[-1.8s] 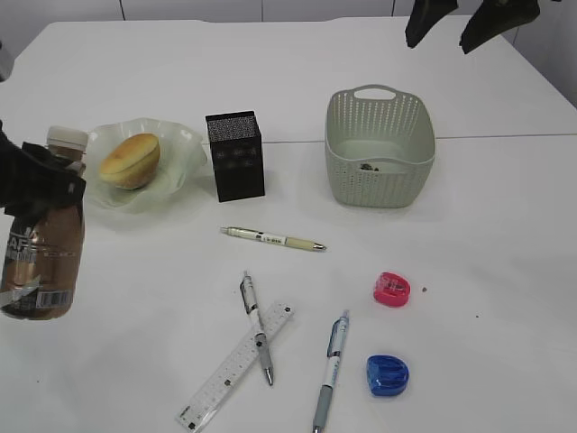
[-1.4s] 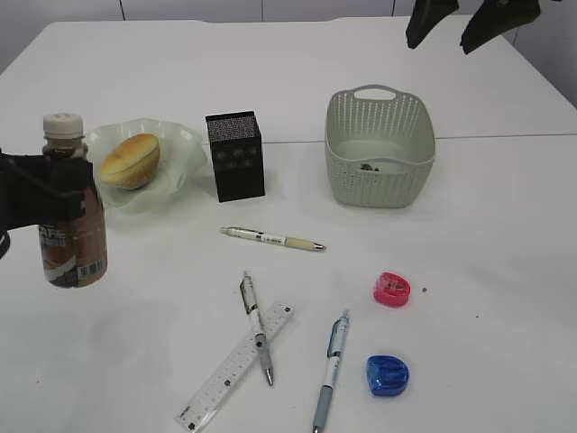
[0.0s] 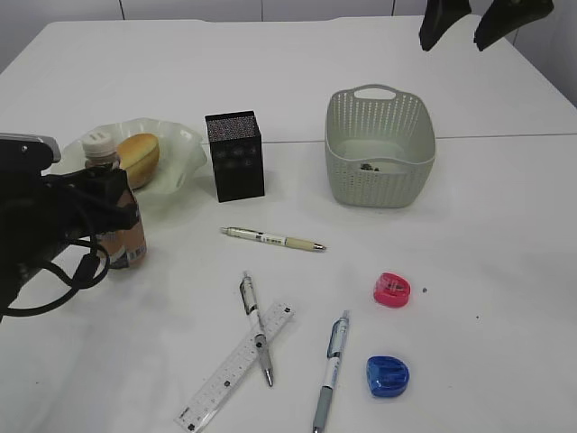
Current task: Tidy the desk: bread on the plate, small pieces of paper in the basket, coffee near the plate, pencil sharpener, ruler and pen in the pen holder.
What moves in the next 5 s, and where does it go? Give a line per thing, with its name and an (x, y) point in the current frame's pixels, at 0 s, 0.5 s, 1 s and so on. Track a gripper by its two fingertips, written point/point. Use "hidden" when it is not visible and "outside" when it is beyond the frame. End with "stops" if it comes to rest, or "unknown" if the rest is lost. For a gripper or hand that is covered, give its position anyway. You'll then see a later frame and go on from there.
robot's left gripper: (106, 176)/(124, 178) (112, 178)/(130, 179) (111, 178)/(131, 179) (109, 180)/(138, 183) (104, 184)/(142, 188) (96, 156)/(135, 160) (68, 114)/(110, 117) outside/(41, 151) outside outside outside
robot's right gripper: (424, 42)/(472, 41) (427, 42)/(475, 40) (428, 42)/(476, 40) (428, 42)/(476, 40) (428, 42)/(476, 40) (431, 42)/(478, 39) (431, 42)/(478, 39) (420, 42)/(468, 41) (406, 58)/(452, 62) (367, 185)/(414, 182) (366, 227)/(404, 211)

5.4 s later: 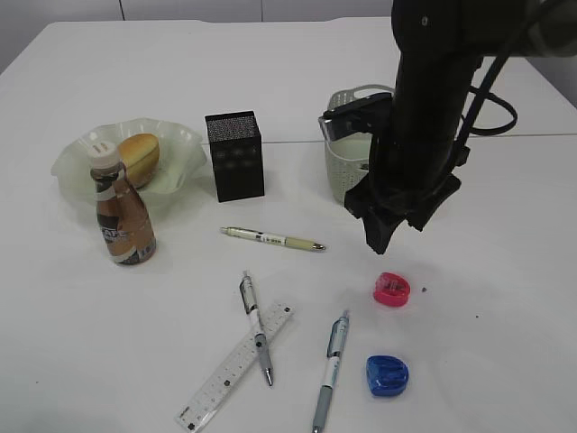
pink pencil sharpener: (392, 290) (392, 290) (392, 290) (392, 290) (392, 290) (392, 290) (392, 290) (392, 290) (388, 287) (365, 252) (323, 219)
robot's right gripper: (373, 248)/(407, 228) (377, 271)/(402, 246) (381, 292)/(402, 265) (380, 307)/(399, 279) (378, 308)/(397, 281) (378, 308)/(397, 281) (378, 312)/(397, 285) (378, 315)/(397, 287) (379, 310)/(391, 293) (348, 264)/(368, 254) (303, 228)/(325, 224)

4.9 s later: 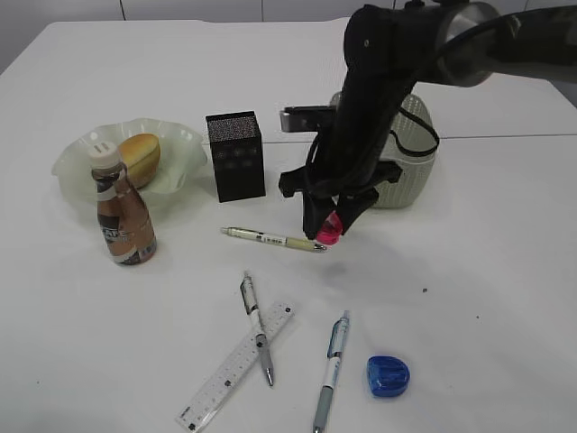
pink pencil sharpener: (328, 227) (299, 177) (288, 151) hidden hidden hidden hidden hidden hidden hidden hidden
robot's right gripper: (309, 237)/(331, 232) (278, 182)/(299, 178) (261, 139)/(281, 134) (231, 91)/(252, 86) (226, 87)/(246, 82) (225, 100)/(245, 96) (225, 99)/(245, 95) (224, 97)/(245, 93) (222, 96)/(245, 93) (220, 100)/(243, 98) (212, 102)/(246, 100)

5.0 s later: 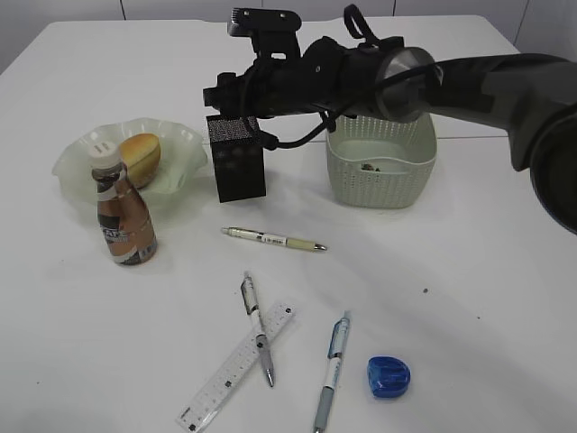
robot's right gripper: (212, 102)/(246, 99) (208, 105)/(243, 103) (209, 123)/(244, 116) (262, 143)/(295, 127) (300, 164)/(338, 152) (364, 234)/(411, 222) (401, 335)/(462, 336) (371, 355)/(427, 360) (361, 376)/(414, 378) (360, 380)/(411, 379) (361, 387)/(412, 384)

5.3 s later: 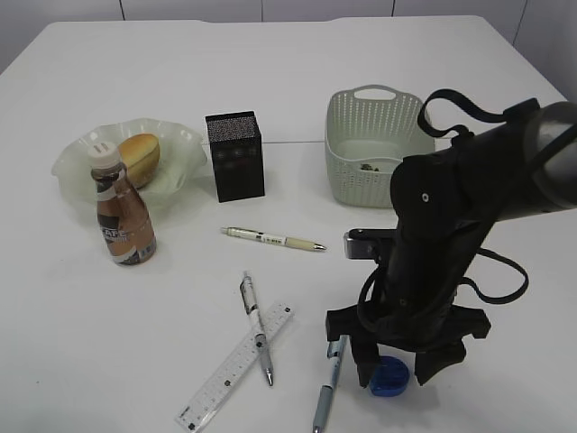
blue pencil sharpener: (388, 375) (388, 375) (388, 375) (390, 375) (392, 375) hidden hidden hidden hidden (275, 78) (260, 75)
robot's right gripper: (362, 389)/(413, 386) (363, 392)/(413, 389) (363, 390)/(413, 387) (366, 389)/(416, 385) (367, 394)/(417, 389) (376, 393)/(413, 389) (388, 375)/(416, 362) (347, 244)/(367, 227) (294, 148)/(315, 132) (263, 85)/(286, 73) (244, 82)/(267, 73)

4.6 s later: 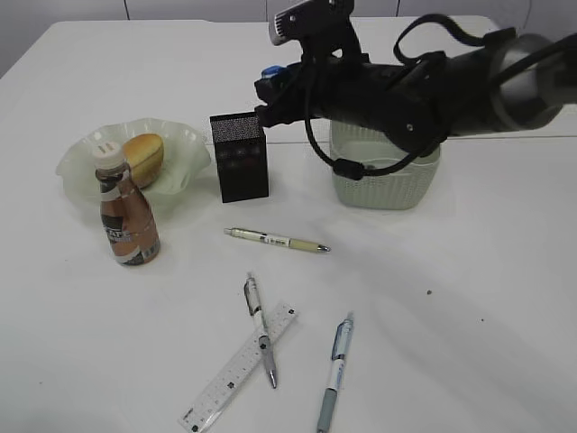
blue pencil sharpener: (275, 78) (258, 75) (243, 82) (240, 91) (240, 95) (239, 96) (238, 97) hidden hidden hidden hidden
robot's right gripper: (261, 89)/(283, 77) (242, 83)/(264, 75) (228, 89)/(249, 81) (225, 95)/(246, 87) (227, 101)/(248, 93) (226, 102)/(249, 93) (223, 105)/(247, 97) (223, 105)/(247, 97) (220, 111)/(250, 100) (217, 105)/(240, 80) (223, 89)/(246, 66)

